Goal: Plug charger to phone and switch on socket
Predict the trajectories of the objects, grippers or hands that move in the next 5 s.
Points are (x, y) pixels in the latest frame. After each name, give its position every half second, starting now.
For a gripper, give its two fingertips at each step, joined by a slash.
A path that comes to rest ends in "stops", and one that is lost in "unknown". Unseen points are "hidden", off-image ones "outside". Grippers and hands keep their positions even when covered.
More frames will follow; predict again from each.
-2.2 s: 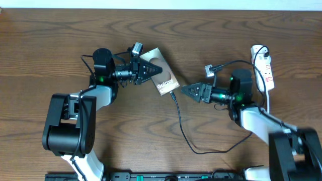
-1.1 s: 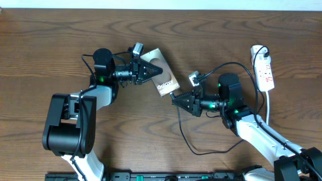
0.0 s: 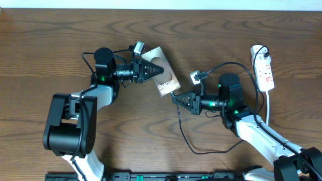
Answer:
Galaxy phone: (161, 71) (161, 75) (162, 73) (166, 73) (162, 77) (160, 80) stops
robot's left gripper: (164, 70)/(164, 70) (165, 73)/(165, 73) (166, 68)/(166, 68) (167, 72)/(167, 71) (162, 80)/(165, 77) (155, 79)/(167, 71) (142, 83)/(154, 71) (118, 87)/(135, 78) (113, 81)/(134, 75) stops
robot's right gripper: (173, 98)/(173, 98) (172, 99)/(180, 91) (186, 92)/(195, 85) (187, 93)/(197, 86) (187, 93)/(197, 87) (188, 93)/(199, 86) (198, 89)/(212, 85) (257, 69)/(261, 70) (289, 81)/(289, 81) (280, 74)/(280, 74) (278, 68)/(278, 68)

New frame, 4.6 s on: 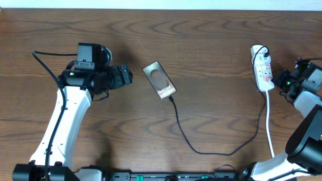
robot's left gripper: (111, 82)/(132, 75) (111, 82)/(132, 75) (111, 84)/(132, 77) (111, 84)/(132, 77) (111, 84)/(132, 77) (111, 84)/(132, 77) (111, 84)/(132, 77) (111, 84)/(132, 77) (101, 94)/(126, 92) (86, 111)/(115, 113) (86, 112)/(115, 114)
robot's right gripper: (278, 73)/(278, 73) (279, 66)/(279, 66) (272, 60)/(272, 60) (270, 65)/(270, 65) (269, 64)/(269, 64) (268, 64)/(268, 64) (264, 67)/(264, 67) (286, 67)/(286, 67) (265, 71)/(267, 71) (226, 115)/(252, 104) (225, 117)/(252, 106)

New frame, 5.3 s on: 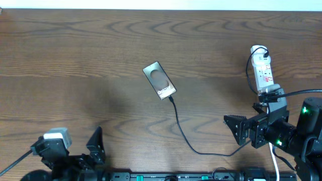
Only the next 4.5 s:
robot's left gripper: (68, 127)/(101, 126) (68, 100)/(96, 95) (78, 105)/(104, 101) stops
robot's right gripper: (225, 117)/(252, 106) (225, 117)/(252, 106) (225, 117)/(252, 106) (225, 117)/(252, 106) (219, 105)/(245, 90) (223, 104)/(247, 99) (224, 106)/(250, 101) stops

